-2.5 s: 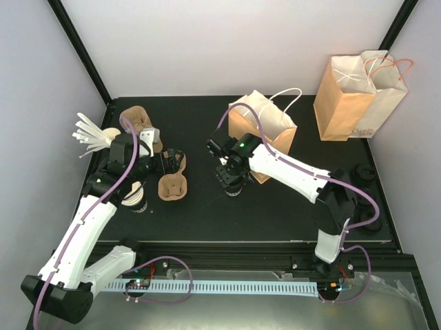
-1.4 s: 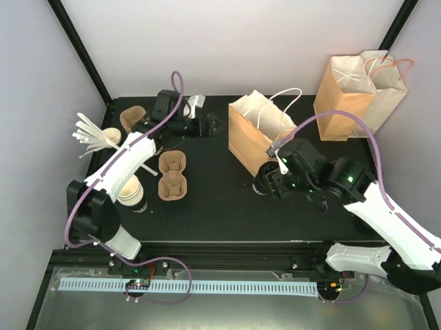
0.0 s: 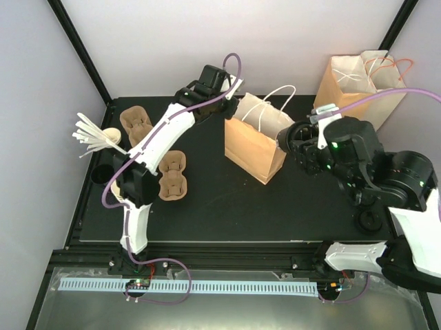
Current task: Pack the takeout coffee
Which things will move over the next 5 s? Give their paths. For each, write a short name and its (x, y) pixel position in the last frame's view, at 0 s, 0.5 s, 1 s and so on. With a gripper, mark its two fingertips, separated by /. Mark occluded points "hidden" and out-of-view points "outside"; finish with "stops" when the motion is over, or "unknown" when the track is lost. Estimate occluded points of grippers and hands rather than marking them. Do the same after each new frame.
brown paper bag with white handles: (258, 138) (240, 156) (231, 172) (231, 175) (231, 174) (232, 173) (229, 176) stops
black lidded coffee cup: (291, 138) (267, 138) (244, 153) (236, 164) hidden hidden hidden hidden hidden hidden hidden
brown pulp cup carrier: hidden hidden (232, 186) (231, 182) (229, 174) (227, 166) (229, 169) (229, 170) (229, 173) (229, 174) hidden
robot's left gripper: (235, 105)/(235, 105) (216, 130)/(216, 131) (202, 145)/(202, 145) (202, 141)/(202, 141) (205, 136)/(205, 136) (216, 147)/(217, 147) (216, 149)/(216, 150) (217, 153)/(218, 153) (218, 159)/(218, 160) stops
robot's right gripper: (292, 143)/(318, 136) (270, 136)/(294, 126) (243, 156)/(262, 143) (230, 171)/(247, 157) (232, 184)/(250, 171) (231, 192)/(249, 178) (218, 189)/(236, 176) (217, 190)/(234, 179) (217, 191)/(235, 181) (220, 189)/(238, 179) (228, 189)/(246, 180)

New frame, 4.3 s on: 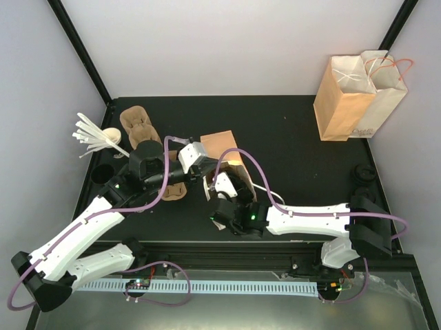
brown paper bag with white handles: (228, 177) (228, 177) (229, 177) (229, 177) (227, 177) (227, 176) (232, 175) (241, 179) (246, 189) stops
brown pulp cup carrier: (229, 174) hidden hidden hidden hidden hidden hidden (237, 177) (242, 185) stops
robot's left gripper: (218, 162)/(219, 163) (218, 161)/(218, 161) (218, 162)/(219, 162) (220, 166)/(220, 166) (220, 166)/(220, 166) (220, 165)/(221, 165) (222, 166)/(222, 166) (229, 162)/(229, 162) (232, 169)/(233, 170) (208, 117)/(221, 127) (217, 139)/(228, 139)
robot's right gripper: (219, 190)/(236, 180) (228, 188)/(247, 179) (219, 190)/(237, 181) (219, 186)/(238, 179) (217, 185)/(237, 180) (220, 185)/(239, 180) (222, 184)/(241, 177) (239, 190)/(259, 183) (241, 202)/(260, 194) stops

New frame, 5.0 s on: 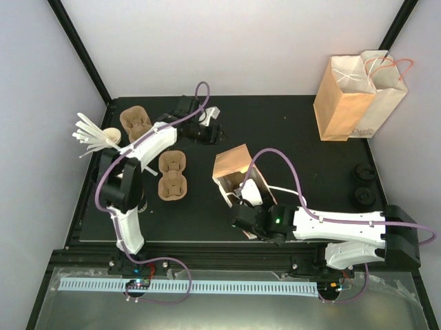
brown paper bag with white handles: (244, 189) (240, 192) (237, 194) (234, 196) (231, 198) (229, 200) (228, 201) (231, 203) (237, 206) (239, 207) (239, 210)
robot's left gripper: (218, 140)/(229, 139) (234, 147)/(243, 148) (244, 154)/(251, 155) (242, 159)/(249, 160) (241, 162)/(248, 163) (240, 164)/(248, 164) (238, 166)/(247, 165) (239, 164)/(247, 164) (238, 165)/(246, 164) (237, 165)/(246, 165) (234, 169)/(243, 169)
robot's right gripper: (240, 204)/(259, 195) (238, 208)/(256, 199) (238, 215)/(254, 204) (234, 216)/(249, 205) (235, 216)/(250, 204) (234, 215)/(250, 204) (232, 212)/(246, 199) (232, 209)/(248, 198) (233, 209)/(252, 201) (235, 213)/(253, 204) (230, 219)/(253, 208)

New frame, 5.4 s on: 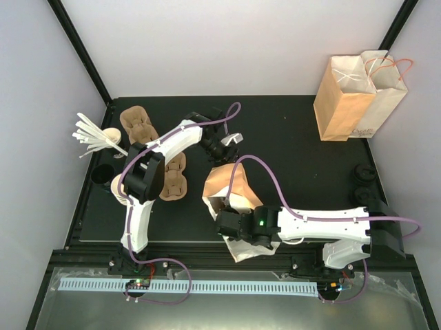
brown paper bag with white handles: (238, 211) (234, 212) (230, 212) (226, 211) (224, 210) (226, 208) (229, 207) (232, 203) (239, 194) (246, 184) (247, 176)
robot's left gripper: (234, 171)/(243, 170) (234, 172)/(243, 171) (234, 172)/(243, 172) (234, 171)/(243, 171) (235, 166)/(244, 167) (235, 164)/(244, 165) (234, 164)/(244, 164) (231, 163)/(244, 161) (217, 145)/(234, 140) (206, 140)/(223, 134) (202, 145)/(220, 139)
robot's right gripper: (229, 222)/(252, 210) (230, 222)/(248, 212) (228, 221)/(246, 211) (227, 221)/(245, 212) (229, 223)/(245, 213) (231, 220)/(247, 210) (233, 219)/(249, 208) (235, 217)/(251, 206) (240, 206)/(257, 196) (241, 203)/(264, 188) (237, 194)/(262, 178)

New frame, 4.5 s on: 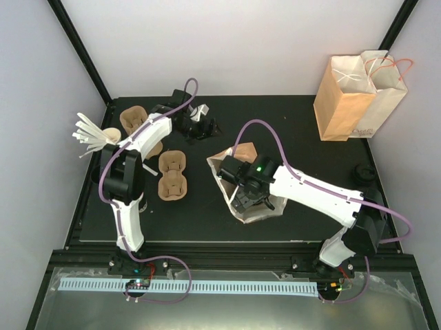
brown paper bag with white handles: (247, 184) (247, 176) (247, 165) (262, 186) (267, 186) (268, 186) (269, 186) (268, 185) (260, 182) (245, 181) (241, 181)
black lidded coffee cup: hidden hidden hidden (273, 201) (267, 200) (267, 200) (267, 200) (267, 200) hidden (247, 199) (241, 199)
brown pulp cup carrier: hidden (254, 186) (255, 177) (268, 190) (264, 192) (264, 192) (265, 192) (264, 192) (258, 191) (244, 190) (237, 190)
robot's left gripper: (205, 141)/(223, 135) (202, 145)/(220, 139) (194, 147)/(213, 143) (186, 143)/(206, 140) (206, 147)/(221, 150) (233, 154)/(238, 161) (247, 150)/(252, 154) (250, 156)/(251, 156) (237, 150)/(238, 150) (234, 151)/(234, 152) (231, 154)/(232, 155)
robot's right gripper: (241, 202)/(264, 187) (238, 193)/(262, 178) (244, 183)/(267, 170) (246, 173)/(272, 162) (249, 168)/(276, 158) (250, 173)/(277, 163) (251, 174)/(278, 164) (251, 174)/(278, 164) (257, 166)/(286, 157) (272, 126)/(298, 124) (255, 157)/(276, 151)

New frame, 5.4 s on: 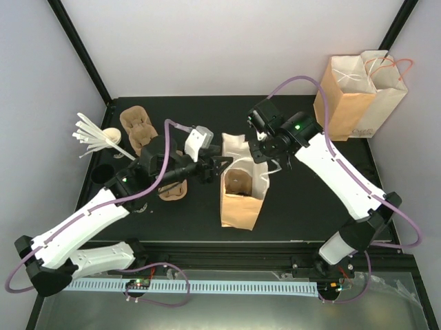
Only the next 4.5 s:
brown paper bag with white handles: (244, 181) (256, 151) (269, 144) (265, 144) (261, 145) (257, 146) stops
black lidded coffee cup: (241, 199) (259, 170) hidden hidden hidden hidden hidden hidden hidden hidden
brown pulp cup carrier: (238, 190) (259, 159) (265, 153) (263, 154) (261, 155) stops
robot's left gripper: (219, 148)/(232, 159) (168, 139)/(194, 149) (147, 160)/(175, 163) (137, 181)/(154, 180) (131, 181)/(148, 180) (134, 182)/(145, 181) (134, 179)/(135, 179) (132, 176)/(133, 176) (137, 180)/(138, 180) (138, 183)/(139, 183)
robot's right gripper: (260, 152)/(262, 152) (268, 119)/(268, 119) (279, 107)/(292, 107) (287, 98)/(307, 98) (278, 106)/(299, 104) (278, 103)/(299, 101) (262, 115)/(280, 111) (185, 178)/(197, 158) (149, 216)/(159, 189) (125, 200)/(137, 175)

